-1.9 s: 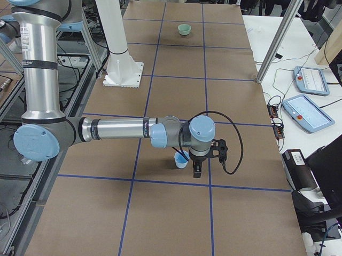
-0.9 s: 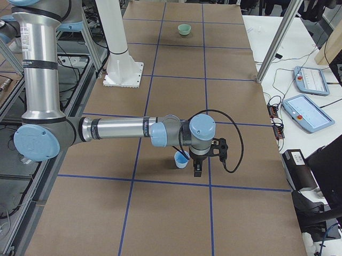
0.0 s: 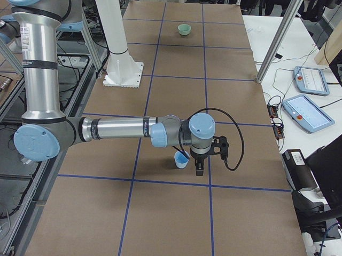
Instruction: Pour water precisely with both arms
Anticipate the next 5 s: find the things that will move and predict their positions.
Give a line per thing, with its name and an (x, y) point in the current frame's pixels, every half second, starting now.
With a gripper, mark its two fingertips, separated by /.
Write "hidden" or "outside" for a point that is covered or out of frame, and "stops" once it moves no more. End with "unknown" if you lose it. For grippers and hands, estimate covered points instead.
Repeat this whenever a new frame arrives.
green bowl: (184, 30) (184, 30) (184, 30) (184, 30) (184, 30) (185, 29) (186, 25) (188, 27) (193, 43) (197, 59) (198, 68)
robot's left gripper: outside/(193, 1) (187, 8)/(187, 12) (186, 16)/(186, 20) (184, 21)/(184, 25) (183, 24)/(183, 28) (183, 27)/(183, 28) (182, 27)/(182, 27) (189, 19)/(189, 19) (193, 33)/(193, 33) (194, 56)/(195, 56) (194, 66)/(194, 67)

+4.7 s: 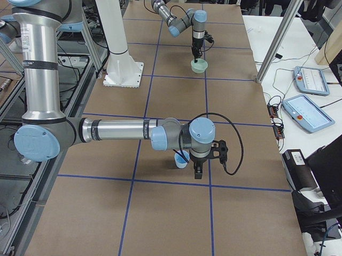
green bowl: (199, 66) (198, 70) (196, 73) stops
robot's left gripper: (195, 63)/(195, 63) (193, 68)/(193, 68) (191, 70)/(192, 71) (193, 65)/(197, 69) (195, 51)/(201, 56) (194, 46)/(200, 51) (193, 45)/(198, 49) stops
robot's right gripper: (197, 156)/(197, 174) (197, 155)/(198, 174) (197, 155)/(198, 174) (198, 154)/(200, 173) (204, 146)/(207, 165) (193, 150)/(194, 167) (177, 151)/(174, 168) (173, 149)/(170, 165) (172, 148)/(169, 163) (169, 148)/(166, 163) (170, 152)/(166, 166)

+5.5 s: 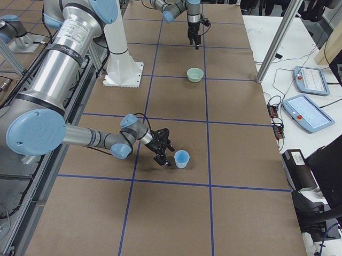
light blue cup: (182, 159) (182, 159) (182, 159) (182, 159) (182, 159) (182, 159) (182, 159) (183, 159) (184, 159) (185, 160) (189, 160)
robot's right gripper: (174, 152)/(171, 165) (175, 153)/(173, 166) (177, 153)/(174, 166) (179, 154)/(176, 167) (182, 153)/(179, 166) (183, 154)/(180, 166) (184, 154)/(181, 167) (186, 154)/(182, 167) (186, 155)/(183, 168) (187, 156)/(184, 169) (190, 159)/(187, 169)

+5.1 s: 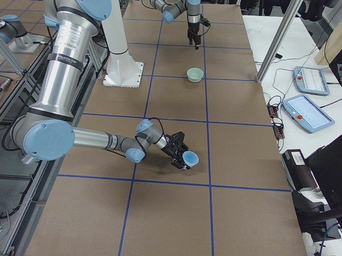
light blue cup: (190, 160) (201, 144) (210, 118) (210, 92) (202, 84) (196, 80) (193, 76) (191, 72) (188, 72) (186, 73) (185, 73)
robot's left gripper: (191, 45)/(196, 50) (190, 45)/(196, 49) (190, 42)/(195, 46) (190, 39)/(194, 43) (193, 32)/(196, 37) (195, 26)/(197, 31) (198, 21)/(199, 26) (198, 19)/(199, 24) stops
robot's right gripper: (192, 159)/(189, 169) (202, 148)/(202, 158) (209, 119)/(213, 127) (209, 88)/(215, 95) (199, 81)/(206, 88) (191, 77)/(198, 82) (188, 70)/(195, 74) (187, 69)/(195, 72) (185, 71)/(192, 75) (182, 73)/(189, 77) (182, 73)/(189, 77)

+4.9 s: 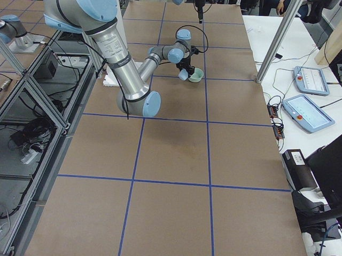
light blue cup: (185, 74) (185, 73) (186, 72) (187, 72) (189, 72) (192, 72) (198, 67) (203, 73) (206, 93) (209, 113) (204, 127)
robot's right gripper: (182, 74)/(189, 77) (184, 72)/(191, 77) (183, 73)/(190, 77) (183, 73)/(190, 77) (184, 72)/(191, 75) (188, 71)/(195, 75) (196, 67)/(203, 70) (204, 65)/(210, 69) (215, 88)/(219, 94) (213, 111)/(213, 119) (206, 143)/(204, 153)

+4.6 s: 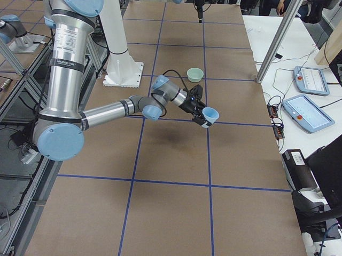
light blue cup: (209, 117) (203, 130) (196, 142) (189, 155) (186, 158) (184, 161) stops
robot's right gripper: (211, 117)/(211, 125) (204, 148)/(203, 158) (199, 151)/(197, 162) (194, 153)/(192, 163) (191, 155)/(189, 165) (188, 158)/(187, 169) (188, 156)/(187, 169) (188, 155)/(186, 169) (186, 154)/(185, 168) (185, 149)/(186, 163) (194, 144)/(196, 158)

